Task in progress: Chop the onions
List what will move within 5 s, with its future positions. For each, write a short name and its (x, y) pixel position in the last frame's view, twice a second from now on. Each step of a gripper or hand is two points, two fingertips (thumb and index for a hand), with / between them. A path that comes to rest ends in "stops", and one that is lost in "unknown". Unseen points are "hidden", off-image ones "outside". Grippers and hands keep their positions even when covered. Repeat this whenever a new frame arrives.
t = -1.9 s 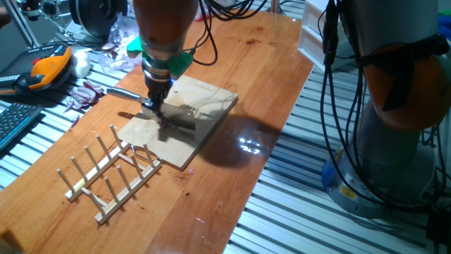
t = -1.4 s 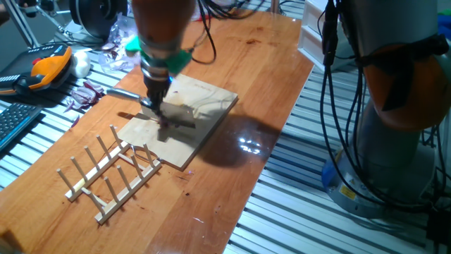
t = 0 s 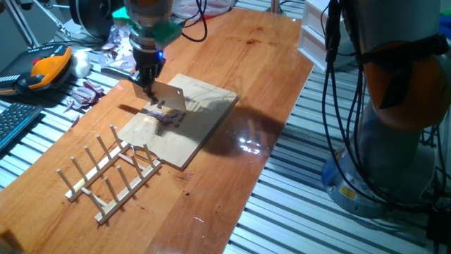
steel cleaver: (151, 91) (150, 89) (149, 87) (148, 86) (149, 84) (149, 82) (149, 84) (152, 89) (154, 94) (155, 98) (155, 101)
human hand: outside outside (118, 96)/(133, 99) (115, 102)/(130, 108) (118, 93)/(133, 95) (124, 87)/(140, 85) (128, 88)/(143, 86) outside outside outside outside
gripper: (147, 93)/(147, 92) (146, 90)/(146, 89) (142, 89)/(143, 89) (143, 89)/(143, 88) (144, 88)/(144, 87) (144, 87)/(145, 87) (144, 87)/(145, 87) (145, 85)/(145, 85) (147, 97)/(147, 96) (152, 104)/(153, 103) (150, 106)/(151, 106)

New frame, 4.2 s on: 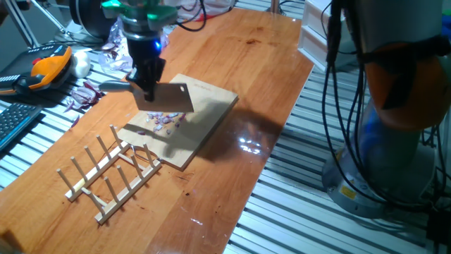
steel cleaver: (155, 96) (155, 99) (155, 102) (155, 105) (155, 104) (140, 111) (127, 125) (122, 128) (120, 131) (119, 135) (119, 139)
gripper: (151, 101)/(151, 101) (152, 105)/(152, 105) (150, 106)/(150, 106) (150, 106)/(150, 106) (150, 106)/(150, 106) (135, 108)/(135, 107) (121, 123)/(122, 123) (117, 125)/(117, 125) (116, 129)/(116, 129) (114, 137)/(114, 136) (114, 140)/(114, 139)

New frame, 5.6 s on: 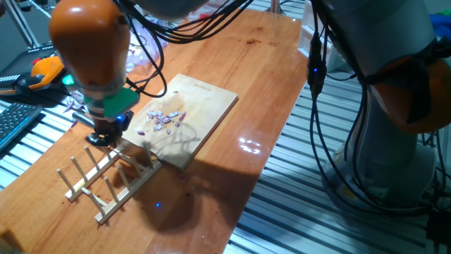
gripper: (112, 144)/(115, 141) (107, 146)/(120, 136) (106, 140)/(127, 125) (126, 117)/(134, 109) (138, 103)/(138, 103) (137, 104)/(137, 104) (137, 105)/(137, 105) (136, 105)/(136, 105) (135, 106)/(135, 106) (135, 106)/(135, 106) (130, 110)/(132, 107)

